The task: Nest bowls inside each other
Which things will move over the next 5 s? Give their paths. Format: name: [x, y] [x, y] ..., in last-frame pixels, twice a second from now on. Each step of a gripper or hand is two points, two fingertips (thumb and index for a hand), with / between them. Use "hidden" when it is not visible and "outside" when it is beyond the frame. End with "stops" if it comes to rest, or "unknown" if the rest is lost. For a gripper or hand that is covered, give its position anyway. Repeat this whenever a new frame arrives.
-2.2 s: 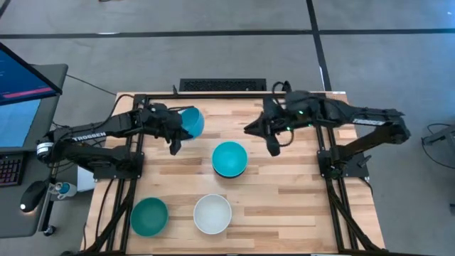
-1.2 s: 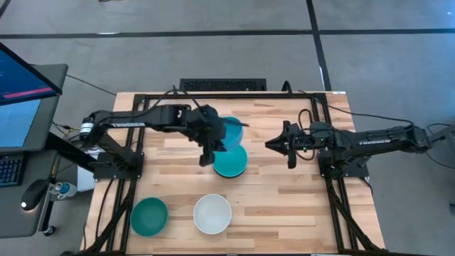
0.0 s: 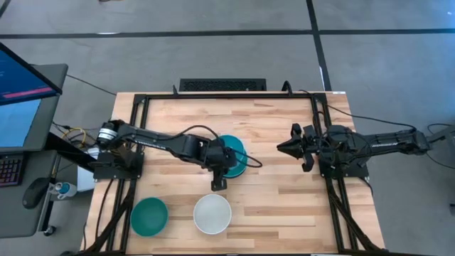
robot's left gripper: [228, 169]/[228, 169] [233, 173]/[233, 173] [234, 167]/[234, 170] [237, 167]/[238, 171] [236, 168]/[236, 173] [228, 183]/[229, 188] [226, 187]/[229, 192] [203, 193]/[206, 197] [204, 202]/[206, 206] [206, 187]/[208, 191] [209, 192]/[211, 196]
robot's right gripper: [278, 149]/[277, 146] [278, 149]/[277, 146] [278, 149]/[277, 146] [278, 149]/[277, 146] [278, 152]/[277, 150] [280, 164]/[279, 161] [282, 184]/[281, 181] stops

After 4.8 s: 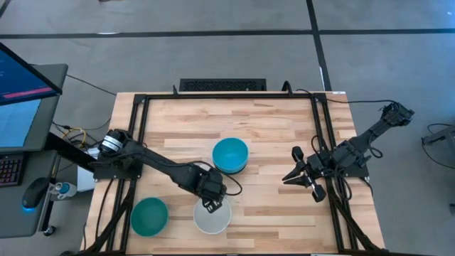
white bowl: [213, 214] [213, 215] [213, 216] [216, 215] [226, 214] [228, 195] [229, 173] [230, 151] [229, 154] stops
robot's left gripper: [208, 191]/[211, 194] [209, 193]/[211, 197] [210, 195]/[212, 198] [212, 197]/[213, 198] [218, 197]/[218, 197] [220, 175]/[220, 175] [219, 143]/[219, 143] [219, 136]/[219, 136] [219, 141]/[219, 141] [222, 139]/[223, 140] [225, 133]/[227, 137]
robot's right gripper: [284, 183]/[282, 180] [284, 183]/[282, 180] [283, 183]/[282, 180] [283, 182]/[282, 178] [283, 182]/[282, 178] [279, 173]/[279, 170] [279, 167]/[278, 165] [277, 159]/[277, 157] stops

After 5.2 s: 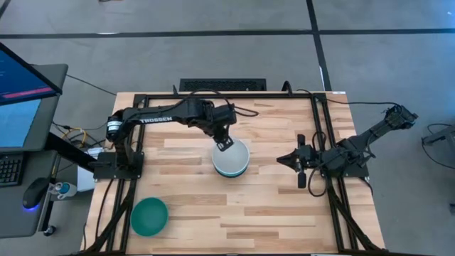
robot's left gripper: [221, 131]/[223, 135] [209, 138]/[212, 143] [187, 158]/[191, 162] [168, 176]/[172, 178] [146, 193]/[149, 197] [141, 193]/[143, 197] [144, 196]/[146, 200] [144, 191]/[146, 195] [146, 188]/[147, 193] [145, 194]/[147, 198] [148, 194]/[149, 198]
robot's right gripper: [276, 160]/[277, 159] [276, 161]/[276, 159] [268, 170]/[268, 168] [249, 187]/[249, 184] [245, 189]/[245, 187] [243, 184]/[243, 182] [242, 180]/[242, 178] stops

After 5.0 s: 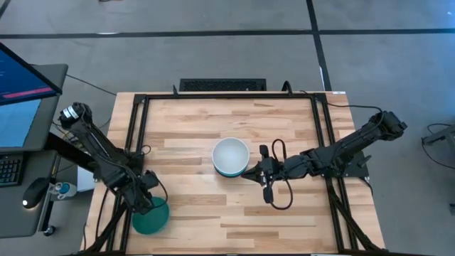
green bowl: [151, 215] [151, 217] [151, 218] [157, 215] [170, 202] [197, 178] [218, 162] [225, 155] [231, 150] [233, 155] [236, 158]
human hand: outside outside outside outside outside outside outside outside outside [1, 236]/[8, 230] [2, 208]/[12, 201]
robot's left gripper: [147, 194]/[149, 198] [148, 196]/[150, 200] [149, 197]/[151, 201] [154, 200]/[154, 200] [159, 193]/[159, 193] [186, 162]/[186, 162] [219, 142]/[219, 142] [220, 142]/[220, 142] [220, 135]/[220, 135] [222, 142]/[222, 142] [227, 144]/[227, 144]
robot's right gripper: [241, 177]/[241, 175] [241, 176]/[241, 174] [241, 175]/[240, 173] [241, 175]/[240, 173] [244, 176]/[244, 174] [264, 166]/[263, 165] [279, 161]/[279, 160] [285, 159]/[284, 158] stops

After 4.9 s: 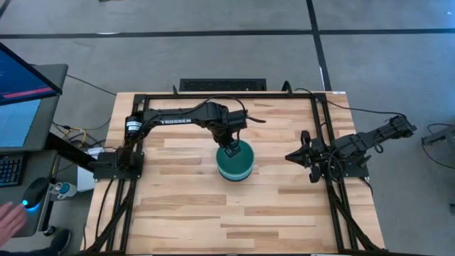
black computer mouse: [35, 193] [31, 194] [28, 197] [24, 204] stops
human hand: [1, 209]/[11, 203] [7, 202]/[20, 193] [12, 197]/[26, 186] [9, 203]/[23, 192] stops
robot's left gripper: [226, 144]/[226, 145] [228, 145]/[230, 148] [238, 124]/[241, 128] [241, 144]/[242, 148] [218, 134]/[219, 139] [167, 125]/[168, 131] [143, 115]/[144, 120] [154, 139]/[153, 143] [161, 165]/[158, 169] [170, 169]/[168, 173] [175, 164]/[174, 168]
robot's right gripper: [285, 159]/[285, 157] [285, 159]/[285, 158] [286, 159]/[285, 157] [291, 158]/[290, 157] [303, 151]/[302, 149] [303, 157]/[302, 156] [303, 157]/[302, 156] [304, 156]/[303, 155] [305, 156]/[304, 154] [296, 157]/[296, 155] [286, 165]/[286, 163]

